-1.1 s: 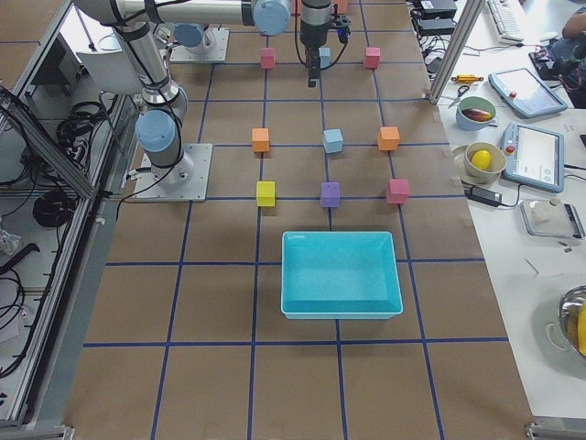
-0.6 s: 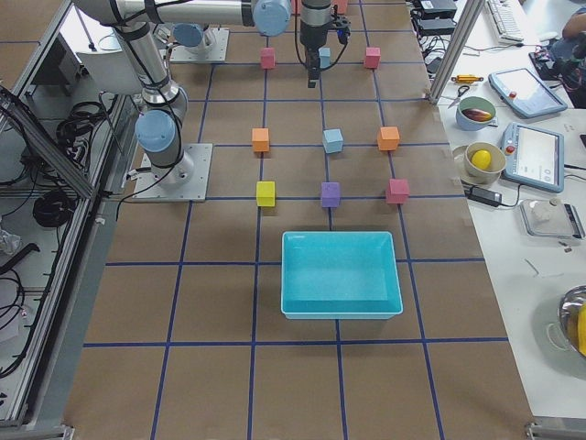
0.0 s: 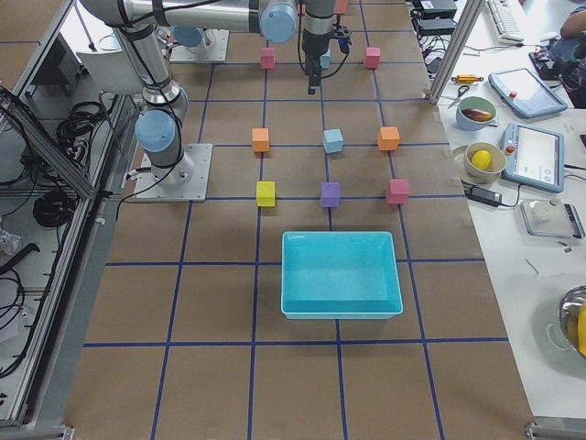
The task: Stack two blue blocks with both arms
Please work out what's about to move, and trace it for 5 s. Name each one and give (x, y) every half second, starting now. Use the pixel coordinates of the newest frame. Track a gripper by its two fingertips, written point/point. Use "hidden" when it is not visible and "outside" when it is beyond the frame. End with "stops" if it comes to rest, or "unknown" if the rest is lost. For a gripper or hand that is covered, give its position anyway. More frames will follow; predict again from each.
light blue block: (332, 140) (332, 140) (332, 140) (332, 140) (332, 140) (332, 140) (335, 136) (347, 119) (359, 102) (360, 94) (359, 94)
left gripper: (311, 94)/(314, 86) (326, 109)/(329, 101) (332, 121)/(334, 113) (334, 131)/(333, 123) (335, 142)/(331, 133) (335, 146)/(331, 137) (337, 142)/(334, 135) (348, 124)/(346, 117) (359, 107)/(359, 100) (360, 98)/(361, 90) (358, 98)/(360, 90)
right gripper: outside outside outside outside (318, 19)/(319, 13) (318, 31)/(319, 24) (319, 48)/(320, 41) (320, 54)/(321, 46) (322, 60)/(322, 52) stops

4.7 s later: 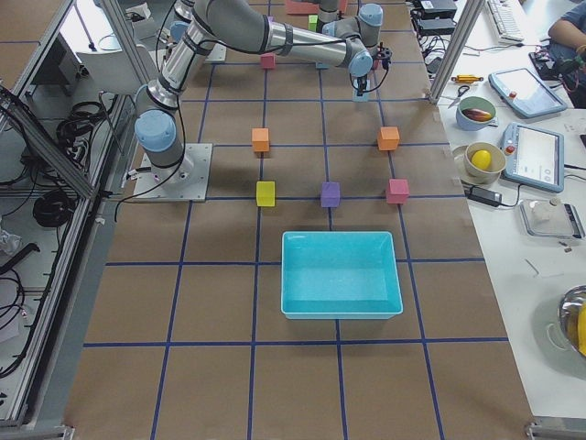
light blue block: (322, 58) hidden hidden hidden (343, 51) (350, 62) (357, 72) (362, 80) stops
left gripper: (360, 95)/(361, 88) (357, 99)/(359, 91) (358, 95)/(360, 88) (358, 91)/(361, 83) (357, 88)/(360, 80) (343, 88)/(347, 80) (330, 89)/(334, 80) (321, 89)/(326, 81) stops
right gripper: (322, 60)/(322, 54) (322, 58)/(322, 52) (329, 56)/(329, 50) (336, 54)/(336, 48) (343, 54)/(344, 47) (349, 65)/(351, 58) (356, 76)/(358, 69) (359, 85)/(363, 76) (358, 90)/(363, 80) outside outside

